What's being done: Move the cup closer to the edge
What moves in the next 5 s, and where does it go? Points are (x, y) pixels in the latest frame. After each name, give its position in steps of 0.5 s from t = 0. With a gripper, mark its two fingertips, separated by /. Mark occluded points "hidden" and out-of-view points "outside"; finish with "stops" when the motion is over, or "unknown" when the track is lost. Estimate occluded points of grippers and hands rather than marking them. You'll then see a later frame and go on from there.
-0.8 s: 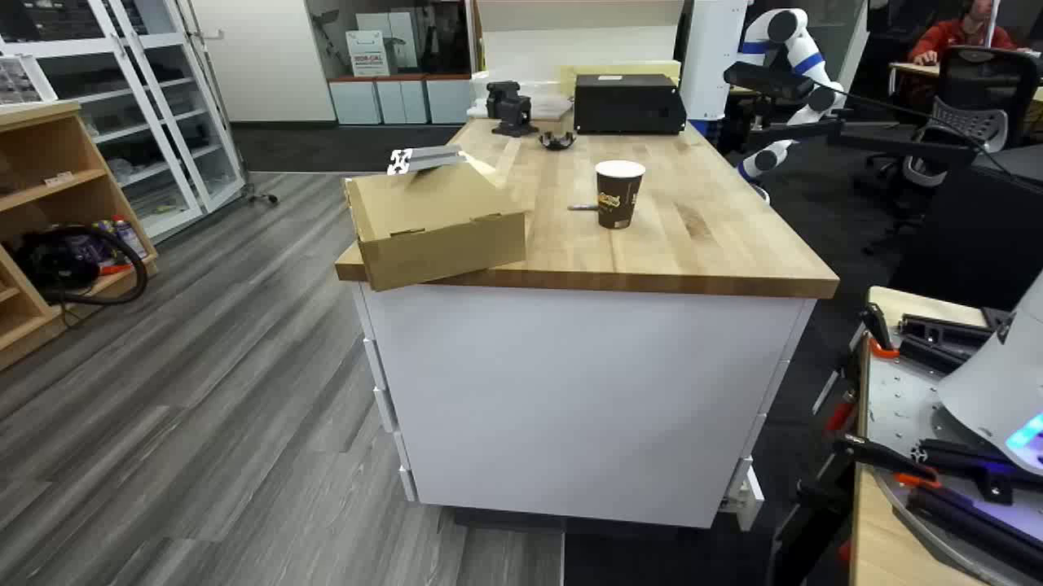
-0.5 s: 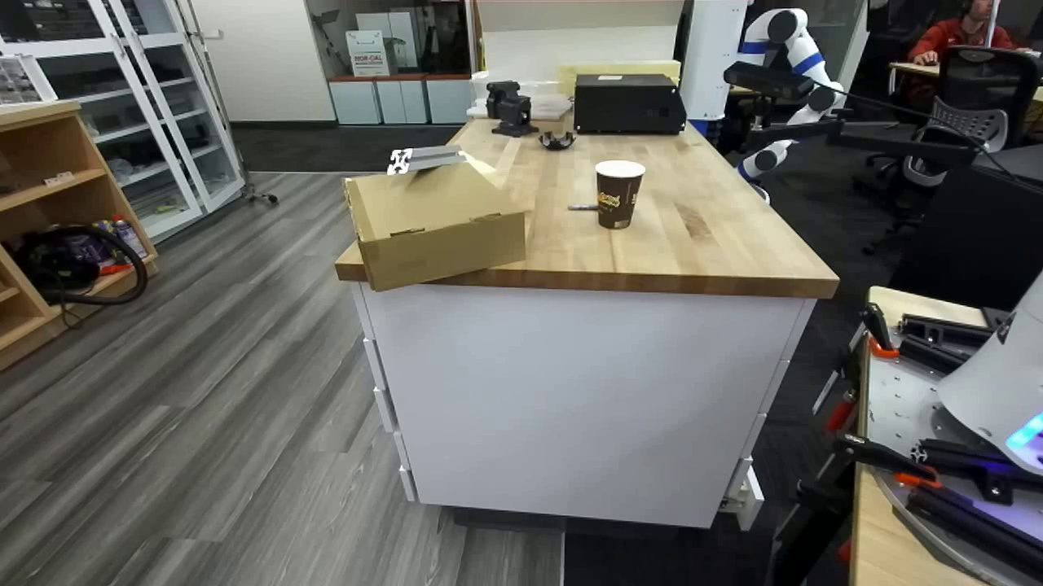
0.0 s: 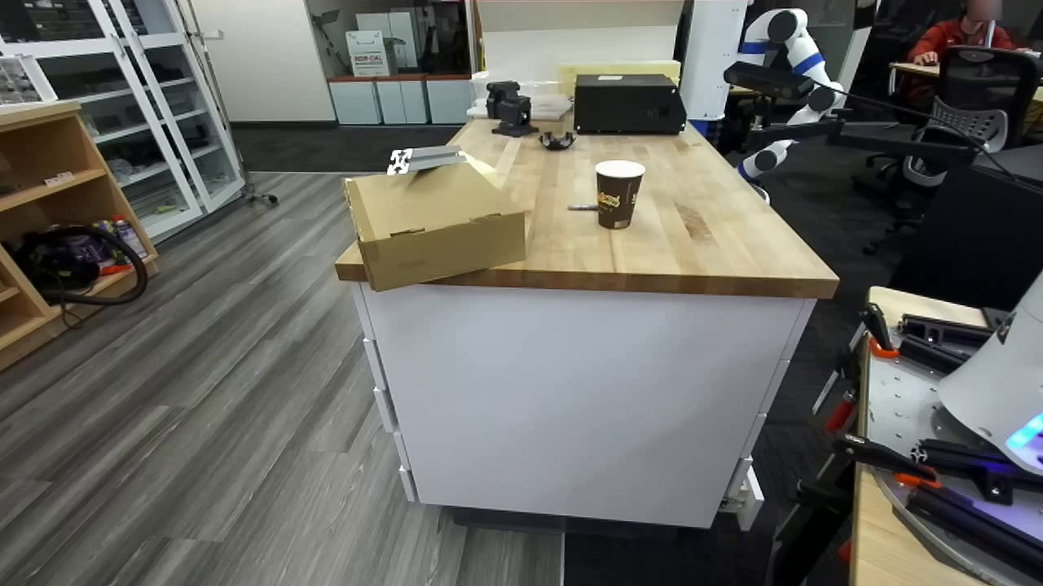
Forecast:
brown paper cup: (618, 194) (618, 194) (618, 194) (618, 194) (618, 194) (620, 195) (621, 195) (621, 193) (621, 190) (627, 180) (634, 165)
gripper: (860, 7)/(860, 26) outside/(758, 20) (658, 40)/(658, 55) (624, 88)/(630, 96) (625, 116)/(635, 118) (619, 156)/(629, 160) (628, 171)/(639, 178) (631, 171)/(635, 174) (624, 163)/(624, 163) (626, 155)/(626, 155) (639, 135)/(639, 135)

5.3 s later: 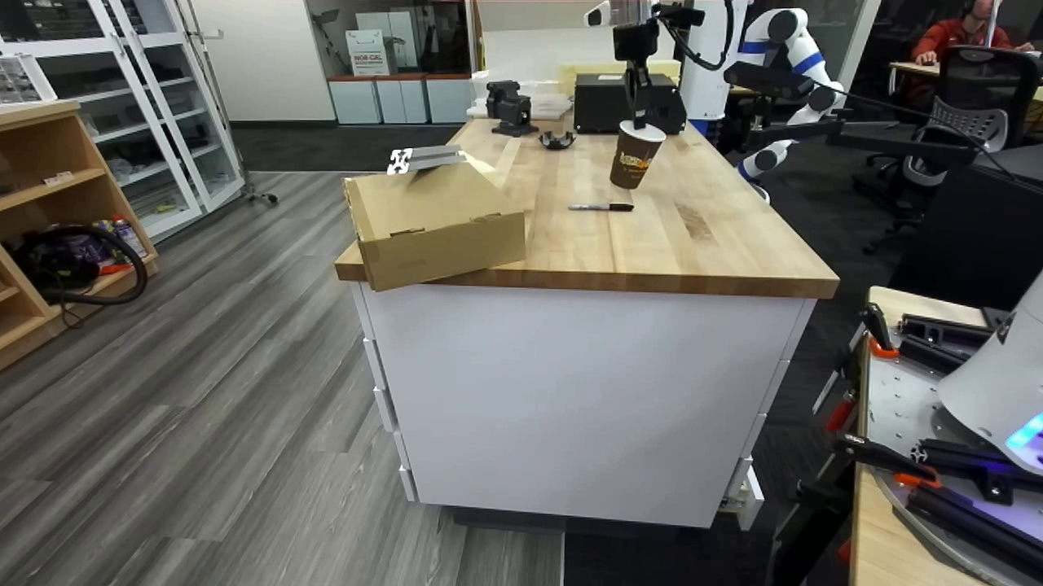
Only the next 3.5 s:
brown paper cup: (636, 153) (636, 151) (631, 149) (623, 148) (610, 149) (581, 156) (578, 173) (585, 193)
gripper: (639, 127)/(639, 127) (637, 125)/(637, 125) (645, 120)/(645, 121) (639, 122)/(640, 123) (612, 121)/(613, 121) (583, 130)/(583, 130) (578, 148)/(578, 148) (581, 170)/(581, 170)

